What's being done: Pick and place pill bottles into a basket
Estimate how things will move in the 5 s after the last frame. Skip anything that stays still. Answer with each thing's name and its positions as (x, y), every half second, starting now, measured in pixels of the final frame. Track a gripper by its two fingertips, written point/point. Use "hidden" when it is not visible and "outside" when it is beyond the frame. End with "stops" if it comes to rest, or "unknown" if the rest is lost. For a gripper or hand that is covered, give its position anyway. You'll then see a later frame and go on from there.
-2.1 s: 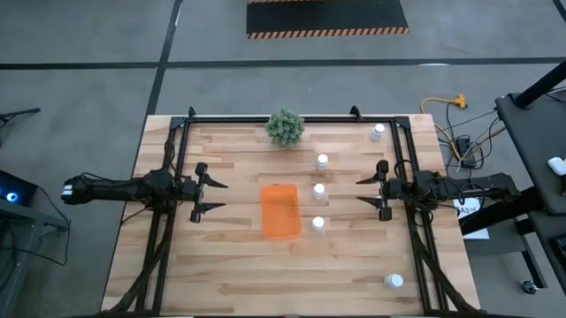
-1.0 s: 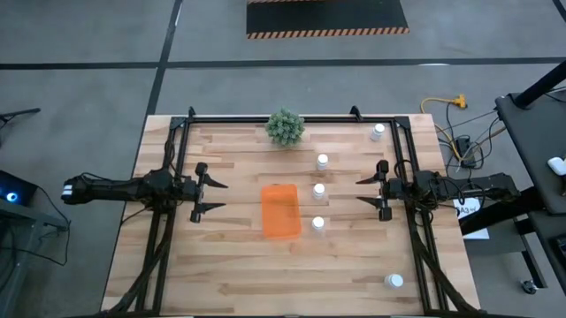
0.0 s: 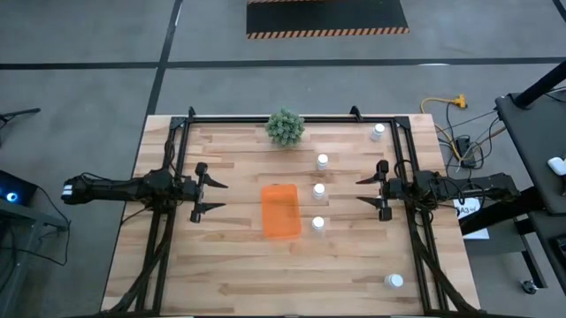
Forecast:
right gripper: (356, 183)/(356, 197) (356, 183)/(356, 197) (356, 183)/(356, 197) (356, 183)/(356, 197) (358, 178)/(359, 193) (374, 172)/(376, 189) (389, 166)/(393, 184) (385, 163)/(389, 182) (366, 165)/(371, 184) (342, 176)/(348, 193) (331, 189)/(337, 205)

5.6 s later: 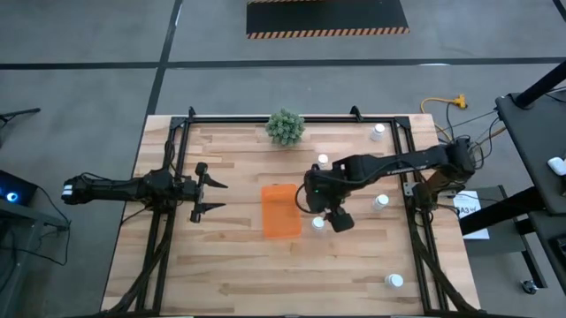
right gripper: (317, 204)/(323, 220) (316, 210)/(322, 226) (315, 214)/(321, 229) (315, 216)/(320, 230) (315, 218)/(319, 231) (316, 220)/(319, 231) (315, 218)/(318, 229) (309, 216)/(313, 226) (294, 216)/(298, 226) (279, 218)/(283, 228) (271, 221)/(275, 232)

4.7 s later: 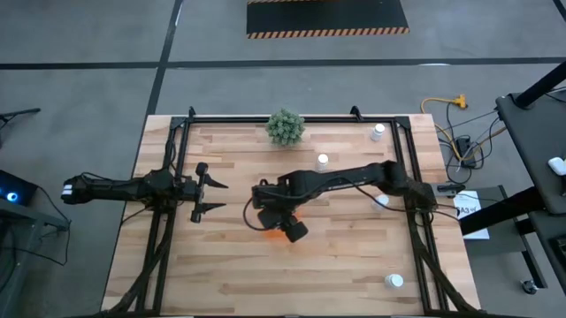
right gripper: (273, 219)/(277, 230) (270, 223)/(273, 233) (269, 225)/(272, 236) (268, 225)/(272, 236) (268, 222)/(273, 236) (273, 219)/(279, 234) (282, 226)/(290, 241) (292, 233)/(300, 248) (314, 235)/(323, 248) (348, 232)/(360, 244) (377, 247)/(391, 256)

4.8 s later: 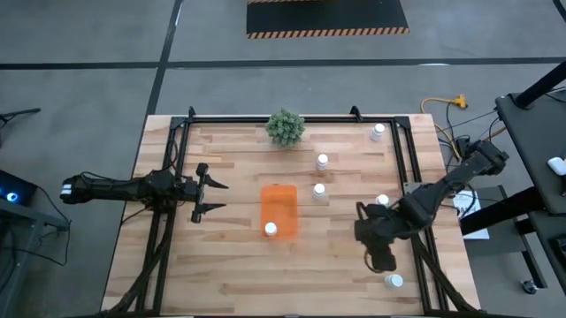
right gripper: (370, 238)/(383, 248) (387, 261)/(403, 267) (392, 275)/(408, 280) (388, 279)/(404, 284) (387, 279)/(403, 284) stops

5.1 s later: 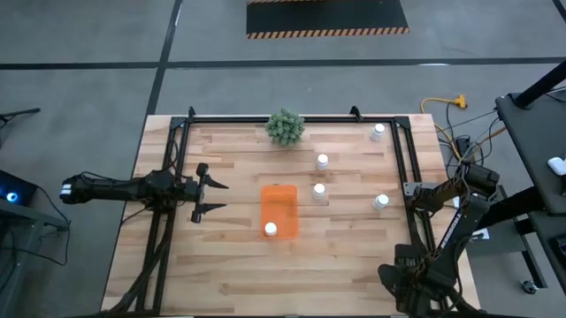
right gripper: (388, 280)/(399, 284) (382, 269)/(392, 274) (375, 258)/(385, 265) (365, 246)/(373, 254) (348, 233)/(354, 242) (326, 225)/(331, 235) (304, 218)/(308, 228) (290, 214)/(293, 225) (287, 215)/(290, 226) stops

